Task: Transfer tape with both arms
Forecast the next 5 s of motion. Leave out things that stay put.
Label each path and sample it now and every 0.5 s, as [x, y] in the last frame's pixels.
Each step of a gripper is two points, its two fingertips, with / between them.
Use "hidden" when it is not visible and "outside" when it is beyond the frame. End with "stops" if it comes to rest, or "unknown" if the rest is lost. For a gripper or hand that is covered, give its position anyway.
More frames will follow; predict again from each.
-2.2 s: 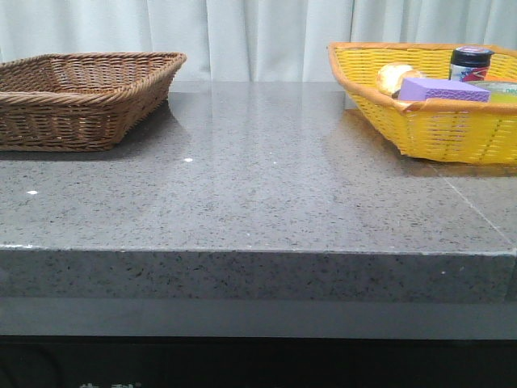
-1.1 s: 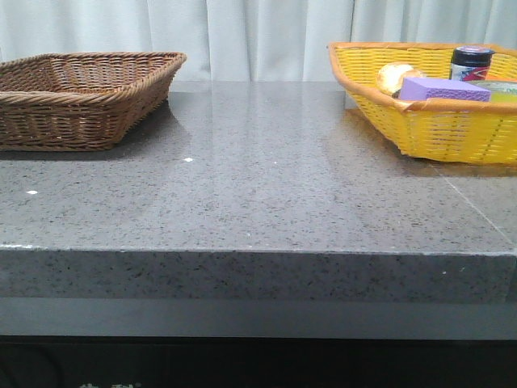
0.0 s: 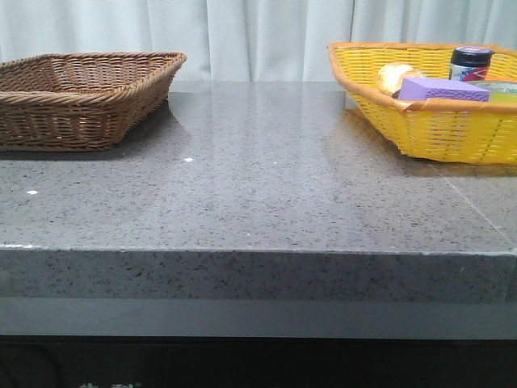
yellow tape roll: [512, 103] [512, 103] [512, 103] [512, 103] [512, 103] [512, 103] [512, 78] [511, 15] [386, 20] [259, 84] [245, 140]
robot's right gripper: outside outside outside outside outside outside outside outside outside [274, 98]/[289, 94] [266, 129]/[289, 120]

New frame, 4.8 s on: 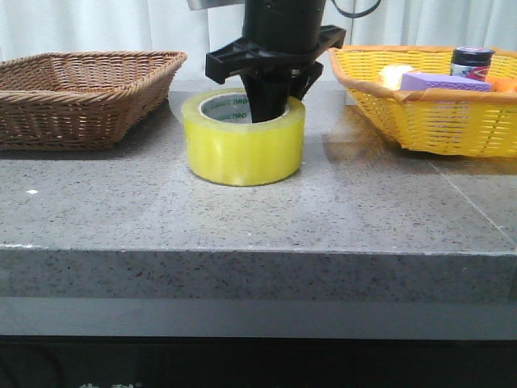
yellow tape roll: [244, 137] [246, 144] [246, 145] [246, 145] [246, 145] [246, 145] [246, 145] [248, 122] [185, 48] [100, 45] [68, 82]
robot's left gripper: outside outside outside outside outside [234, 76]/[267, 89] [261, 143]/[291, 158] [272, 141]/[284, 147] [233, 15]/[245, 17] [107, 19]/[119, 21] [88, 87]/[105, 89]
robot's right gripper: [270, 126]/[285, 121] [265, 77]/[294, 70] outside outside outside stops

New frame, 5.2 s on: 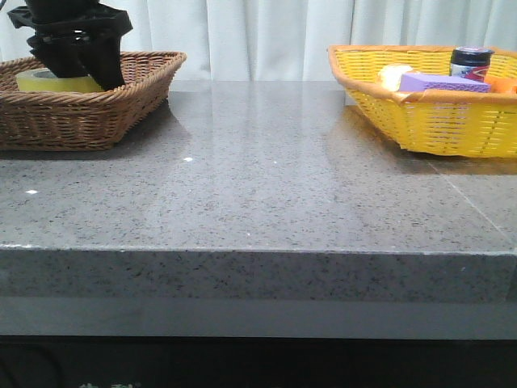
robot's left gripper: [82, 85]/[107, 89] outside outside outside stops

